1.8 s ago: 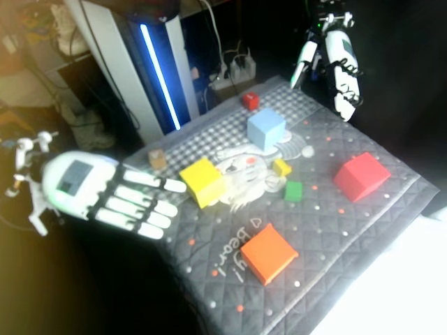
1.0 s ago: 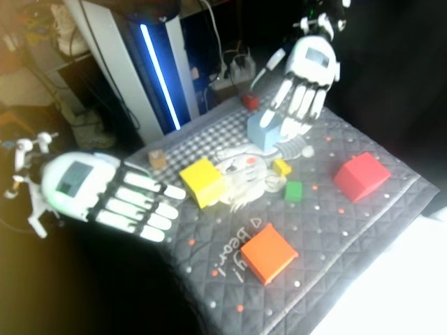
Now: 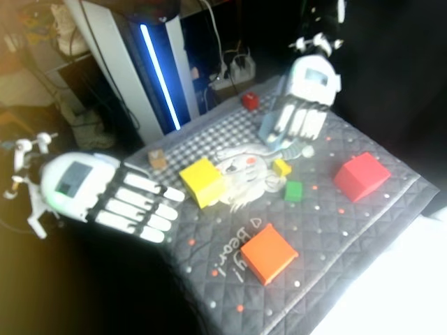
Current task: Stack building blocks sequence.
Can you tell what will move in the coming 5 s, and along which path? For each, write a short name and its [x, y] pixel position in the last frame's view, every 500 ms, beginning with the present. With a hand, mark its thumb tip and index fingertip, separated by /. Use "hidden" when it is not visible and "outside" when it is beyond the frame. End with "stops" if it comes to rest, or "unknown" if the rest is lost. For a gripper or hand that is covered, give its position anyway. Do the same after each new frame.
light blue cube: [278, 129] [335, 135] [372, 142] [376, 150] [377, 155] [375, 158] [374, 162] stops
left robot hand: [141, 178]/[184, 197] [144, 178]/[185, 197] [146, 178]/[184, 199] [149, 176]/[185, 199] [151, 176]/[184, 201] [152, 177]/[185, 201] [153, 177]/[186, 201] [153, 177]/[186, 200] [161, 165]/[200, 185] [180, 153]/[223, 163] [198, 152]/[242, 154]
right robot hand: [267, 112]/[270, 141] [315, 122]/[340, 143] [346, 133]/[383, 150] [349, 141]/[386, 161] [350, 144]/[388, 167] [348, 148]/[386, 177] [345, 150]/[387, 187] [333, 146]/[401, 187] [307, 110]/[378, 130] [288, 86]/[346, 96] [279, 85]/[329, 102]

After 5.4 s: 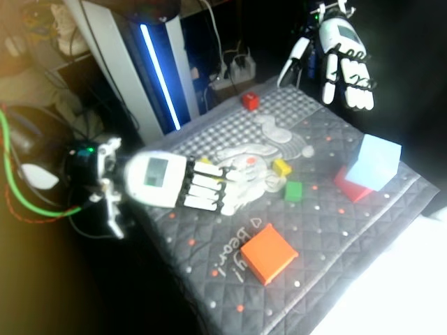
large yellow cube: [203, 182] [203, 184] [252, 205] [270, 236] [267, 248] [271, 244] [274, 240] [276, 238] [274, 241] [275, 244] [277, 247]
left robot hand: [196, 167]/[239, 176] [193, 170]/[230, 178] [236, 174]/[291, 196] [254, 213]/[312, 251] [250, 225]/[307, 265] [254, 221]/[311, 259] [258, 217]/[314, 252] [260, 215]/[315, 250] [258, 218]/[312, 254] [263, 217]/[327, 249] [267, 215]/[342, 244]
right robot hand: [278, 87]/[327, 103] [279, 89]/[328, 105] [278, 91]/[327, 109] [277, 91]/[323, 112] [277, 91]/[324, 114] [276, 92]/[322, 116] [275, 93]/[320, 117] [274, 93]/[319, 118] stops

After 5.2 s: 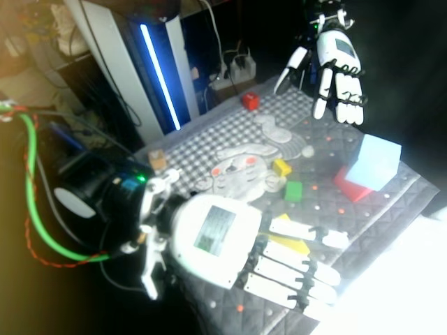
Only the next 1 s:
left robot hand: [269, 214]/[349, 241] [215, 176]/[271, 180] [171, 145]/[208, 131]
right robot hand: [274, 94]/[317, 119] [280, 80]/[355, 95] [284, 68]/[386, 76]

